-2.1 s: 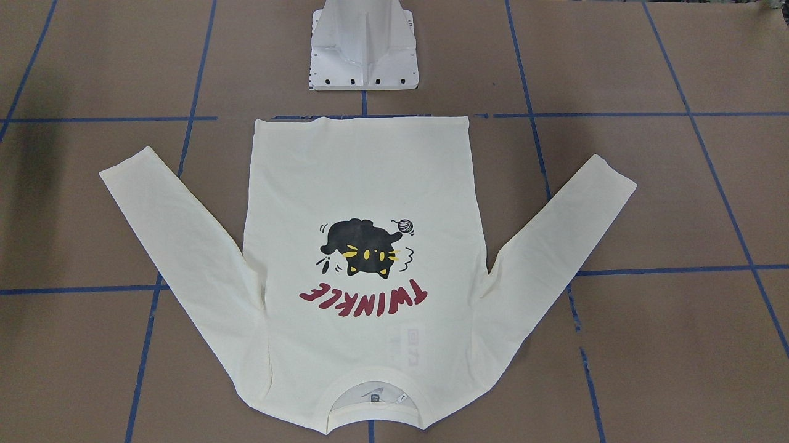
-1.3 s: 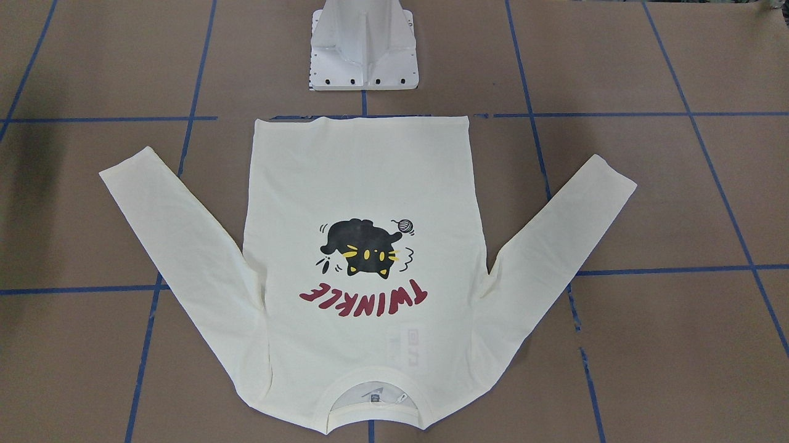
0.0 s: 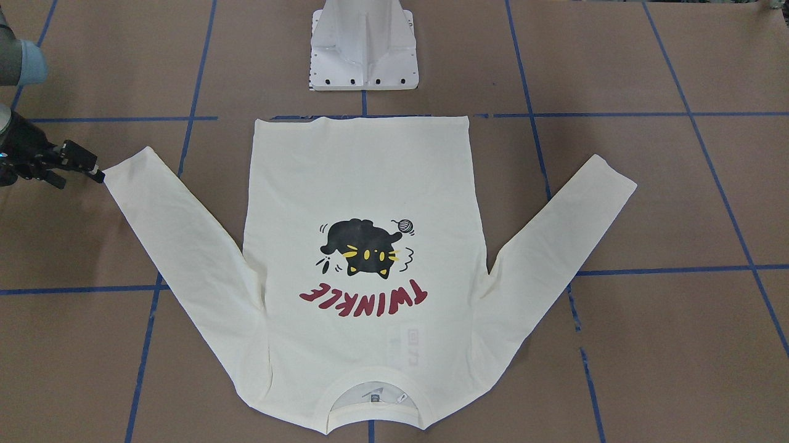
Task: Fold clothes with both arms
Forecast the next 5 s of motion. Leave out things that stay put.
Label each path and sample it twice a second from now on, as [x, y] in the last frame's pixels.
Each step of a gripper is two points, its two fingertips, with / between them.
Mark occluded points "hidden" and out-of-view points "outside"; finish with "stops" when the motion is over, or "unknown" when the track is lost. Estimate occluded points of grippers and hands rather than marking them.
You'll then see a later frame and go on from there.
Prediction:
white long-sleeve cat shirt: [366, 272] [366, 272] [366, 272] [366, 272] [368, 272] [369, 272] [370, 272] [384, 275] [391, 275] stops
robot's left gripper: outside outside outside outside outside outside outside outside outside outside/[781, 158] [747, 184]/[707, 177]
robot's right gripper: [102, 181]/[66, 186] [121, 175]/[87, 174] [117, 174]/[90, 172] [112, 173]/[98, 173] [109, 173]/[102, 172] [115, 168]/[115, 168] [181, 170]/[181, 170] [330, 201]/[329, 201] [461, 233]/[460, 233] [510, 221]/[494, 220] [501, 216]/[454, 215]

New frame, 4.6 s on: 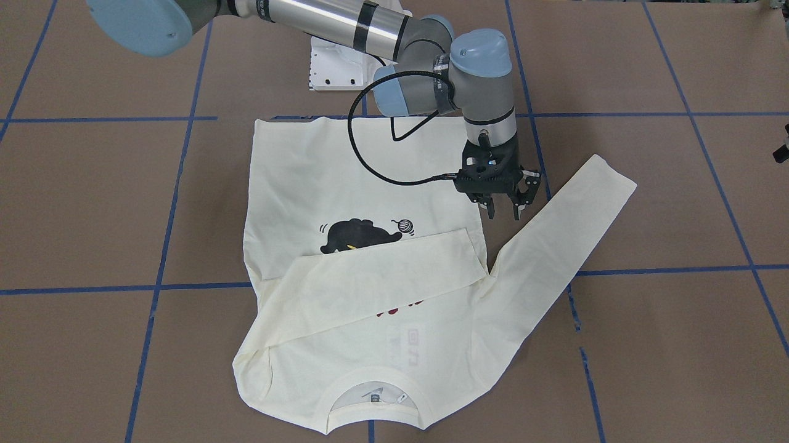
white long-sleeve cat shirt: [393, 274] [393, 274] [393, 274] [393, 274] [393, 274] [393, 274] [393, 274] [392, 274] [391, 274] [381, 277] [373, 279]
robot's left gripper: outside/[774, 160] [738, 185]/[698, 179] [682, 191]/[645, 187] [660, 190]/[630, 187] [649, 189]/[624, 186] [640, 187]/[620, 184] [633, 186]/[625, 185] [628, 185]/[627, 185] [604, 166]/[604, 166] [544, 172]/[544, 172] [411, 243]/[411, 243]
robot's right gripper: [516, 219]/[494, 218] [488, 219]/[442, 217] [342, 216]/[301, 214] [304, 211]/[264, 209] [303, 208]/[263, 207] [303, 208]/[263, 207] [300, 210]/[260, 208] [300, 209]/[260, 207] [295, 208]/[256, 206] [226, 206]/[190, 203] [150, 201]/[115, 200]

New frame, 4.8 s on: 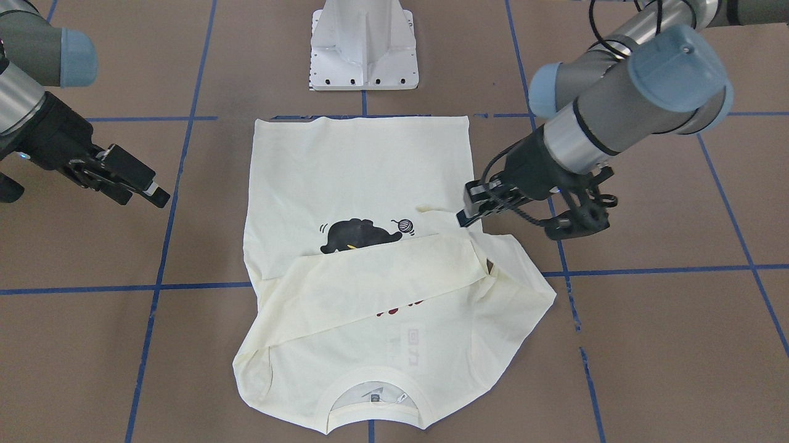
robot's left gripper: [459, 222]/[458, 222] [312, 270]/[312, 270] [274, 283]/[273, 283] [252, 269]/[244, 269] [290, 232]/[268, 233] [388, 221]/[370, 220] [425, 212]/[408, 210] stops
robot's right gripper: [166, 203]/[131, 201] [134, 198]/[101, 196] [131, 195]/[98, 193] [129, 192]/[96, 191] [153, 193]/[120, 191] [256, 178]/[222, 173] [299, 146]/[272, 137] [290, 135]/[262, 124] [280, 128]/[256, 117] [276, 130]/[257, 121] [270, 132]/[256, 125]

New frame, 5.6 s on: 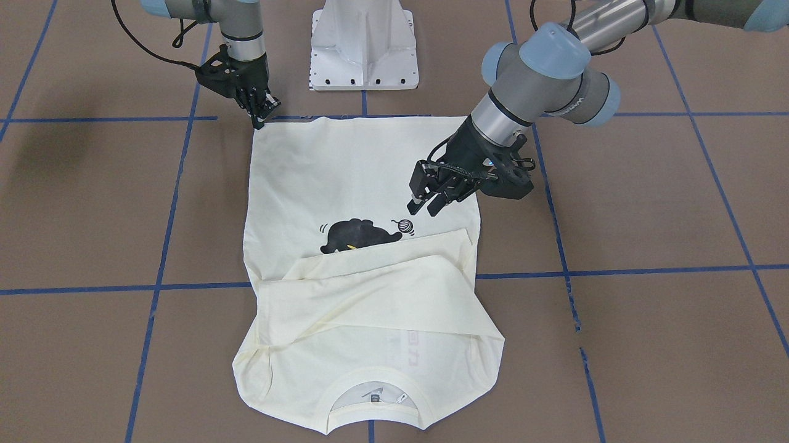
robot's left gripper: [429, 214]/[410, 212] [443, 214]/[424, 214] [477, 188]/[458, 193] [475, 176]/[456, 181] [475, 175]/[455, 181] [475, 175]/[455, 181] [474, 175]/[455, 181] [473, 174]/[454, 179] [477, 150]/[459, 156] [477, 133]/[460, 139] [471, 123]/[455, 130]
robot's right gripper: [263, 131]/[255, 127] [260, 125]/[260, 125] [255, 118]/[255, 118] [258, 126]/[252, 122] [271, 127]/[244, 115] [273, 127]/[250, 117] [266, 127]/[257, 123] [261, 125]/[261, 125] [261, 119]/[261, 119] stops

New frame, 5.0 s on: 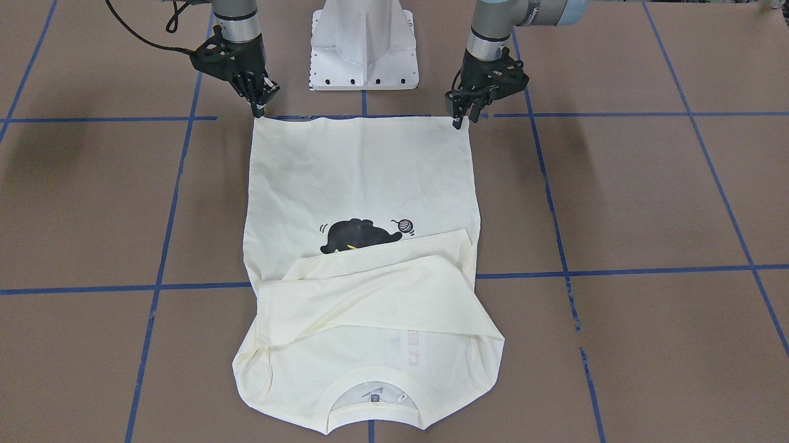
white long-sleeve cat shirt: [366, 279] [366, 279] [366, 279] [366, 279] [365, 267] [363, 245] [361, 223] [364, 245] [368, 267] [368, 278] [367, 281]
robot's left gripper: [471, 124]/[455, 130] [469, 118]/[454, 124] [469, 119]/[456, 124] [465, 121]/[461, 123] [460, 117]/[459, 117] [454, 80]/[454, 80] [449, 59]/[448, 59] [461, 104]/[460, 104] [490, 193]/[490, 193] [502, 264]/[502, 264] [498, 287]/[498, 287]
robot's right gripper: [260, 118]/[260, 118] [261, 117]/[261, 117] [260, 118]/[259, 118] [260, 118]/[259, 118] [259, 117]/[259, 117] [251, 91]/[251, 91] [241, 69]/[241, 69] [251, 124]/[251, 124] [239, 218]/[239, 218] [232, 284]/[232, 284] [239, 317]/[239, 316]

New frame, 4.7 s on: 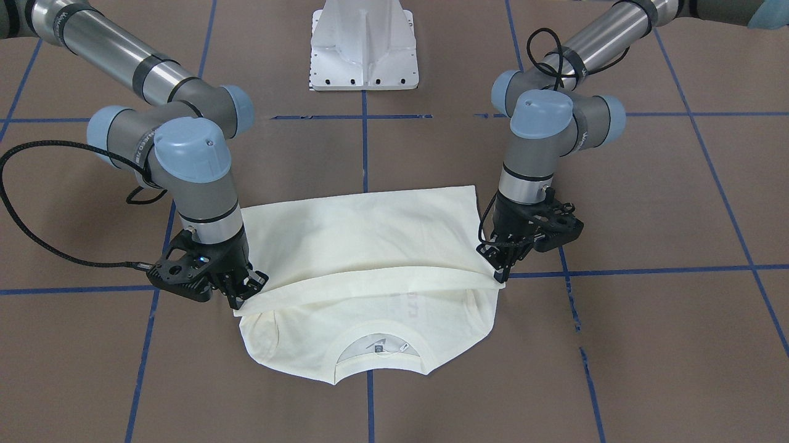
white long-sleeve cat shirt: [367, 281] [367, 281] [367, 281] [367, 281] [367, 281] [367, 281] [367, 281] [367, 281] [367, 281] [366, 278] [356, 265]
robot's left gripper: [500, 280]/[500, 280] [498, 288]/[498, 289] [502, 293]/[499, 293] [498, 287]/[491, 289] [488, 265]/[478, 266] [481, 252]/[467, 253] stops
robot's right gripper: [237, 304]/[237, 304] [239, 319]/[239, 319] [241, 321]/[237, 319] [257, 311]/[220, 300] [256, 249]/[222, 235] [254, 217]/[226, 202] [257, 215]/[233, 199] [257, 219]/[236, 204] [254, 220]/[240, 209] [249, 214]/[248, 213] [251, 184]/[251, 183]

